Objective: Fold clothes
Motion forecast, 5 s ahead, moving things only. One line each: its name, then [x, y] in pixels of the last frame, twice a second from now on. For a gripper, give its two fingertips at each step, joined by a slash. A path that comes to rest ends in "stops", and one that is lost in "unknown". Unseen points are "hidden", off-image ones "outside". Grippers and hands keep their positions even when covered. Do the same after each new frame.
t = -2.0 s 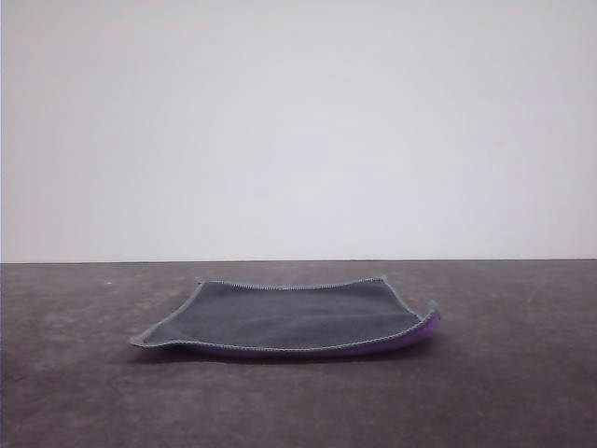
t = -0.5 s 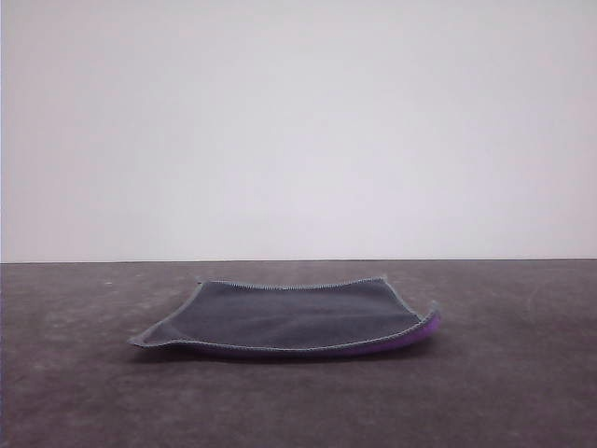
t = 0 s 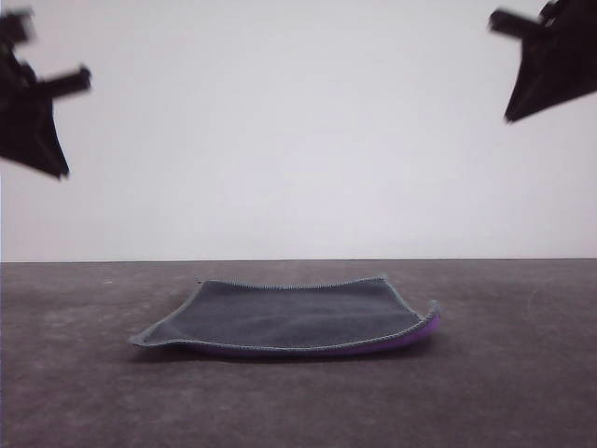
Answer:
grey and purple cloth: [290, 318] [290, 318] [290, 318] [290, 318] [290, 318] [290, 318] [290, 318] [290, 318] [291, 317] [293, 310] [293, 295]
robot's left gripper: [56, 161]/[57, 160] [72, 207]/[73, 207] [76, 208]/[99, 201] [123, 223]/[142, 211] [180, 270]/[201, 254] [200, 290]/[220, 274] [216, 291]/[237, 275] [216, 294]/[236, 278] [224, 293]/[224, 293] [219, 288]/[219, 288] [208, 268]/[208, 267]
robot's right gripper: [510, 110]/[510, 110] [499, 199]/[500, 199] [470, 190]/[517, 206] [428, 184]/[466, 208] [382, 240]/[416, 268] [353, 260]/[384, 289] [343, 263]/[369, 290] [349, 267]/[373, 291] [366, 291]/[366, 291] [355, 275]/[355, 275] [375, 252]/[375, 252]

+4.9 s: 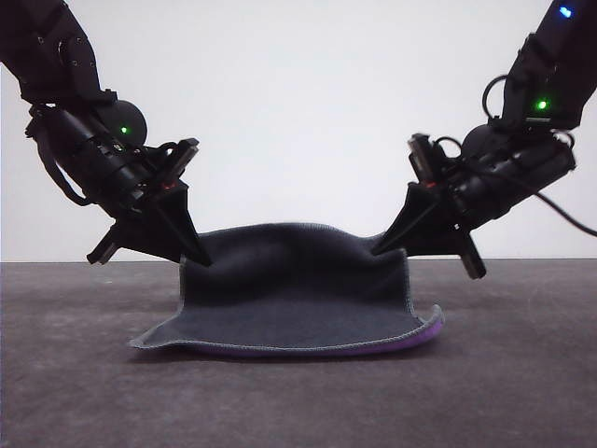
grey and purple cloth: [293, 295] [295, 296] [291, 302] [280, 321] [286, 327] [286, 327] [286, 327] [286, 327] [286, 327] [266, 319] [246, 310]
robot's left gripper: [208, 267]/[208, 267] [202, 276]/[202, 275] [194, 280]/[198, 275] [182, 287]/[203, 260] [169, 277]/[204, 228] [102, 186]/[139, 154] [67, 178]/[107, 147] stops
robot's right gripper: [370, 255]/[370, 255] [392, 257]/[392, 257] [399, 251]/[402, 259] [394, 224]/[410, 263] [403, 211]/[422, 259] [466, 94]/[490, 137] [546, 103]/[583, 134] [441, 288]/[479, 324] [406, 307]/[407, 309] [342, 259]/[342, 259] [259, 211]/[259, 211]

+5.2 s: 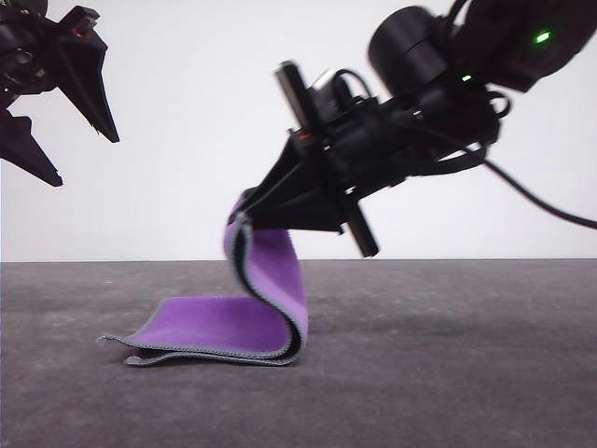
grey and purple cloth: [238, 307] [222, 301] [218, 321] stops
robot's left gripper: [68, 178]/[107, 147] [68, 178]/[107, 147] [68, 178]/[107, 147] [64, 178]/[103, 147] [56, 178]/[95, 148] [73, 164]/[74, 163] [72, 165]/[73, 164] [1, 191]/[2, 191] outside outside outside
robot's right gripper: [228, 219]/[228, 219] [171, 238]/[176, 244] [169, 226]/[192, 261] [412, 219]/[442, 225] [541, 153]/[570, 161] [558, 155]/[558, 155] stops

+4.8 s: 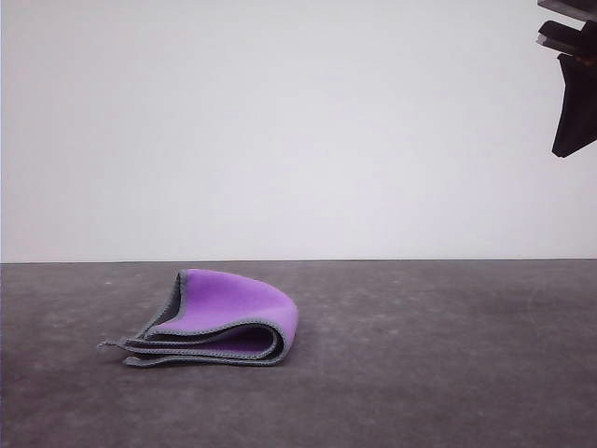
robot's right gripper: [555, 153]/[556, 153] [555, 152]/[555, 152] outside outside outside outside outside stops

